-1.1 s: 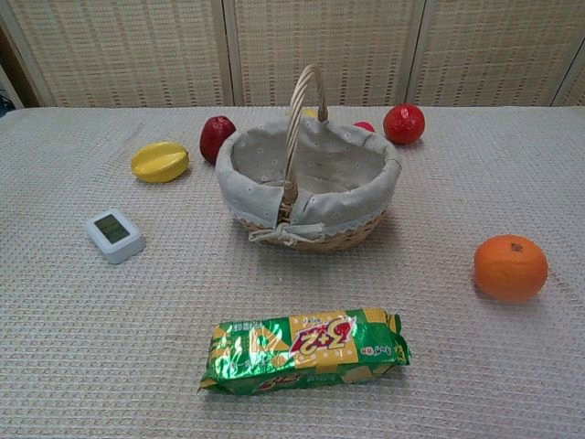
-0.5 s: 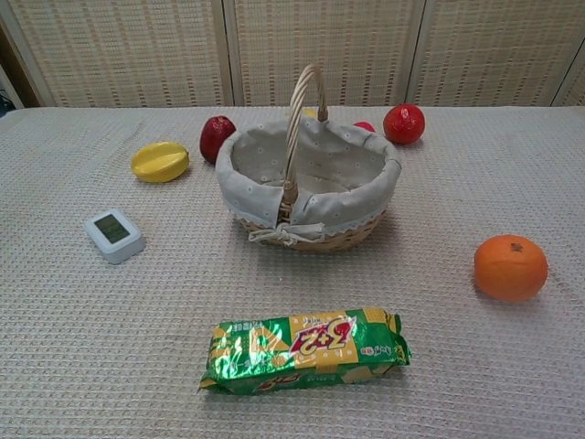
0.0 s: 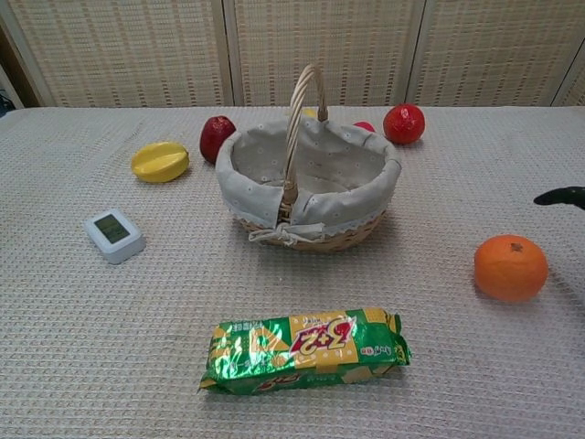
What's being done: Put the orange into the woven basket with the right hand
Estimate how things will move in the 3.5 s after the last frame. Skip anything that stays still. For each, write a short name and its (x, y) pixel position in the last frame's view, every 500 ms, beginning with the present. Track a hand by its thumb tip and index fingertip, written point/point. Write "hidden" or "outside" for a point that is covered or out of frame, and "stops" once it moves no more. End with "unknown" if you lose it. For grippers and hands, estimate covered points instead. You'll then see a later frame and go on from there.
orange: (510, 268) (510, 268) (503, 259) (466, 217) (396, 145) (358, 149) (322, 192) (319, 200)
right robot hand: (583, 313)/(534, 201) (508, 321)/(465, 223) (484, 301)/(454, 212) (433, 244)/(420, 168) (359, 171)/(356, 113) (326, 177)/(318, 102) (350, 165)/(345, 70) (528, 185)/(495, 70)

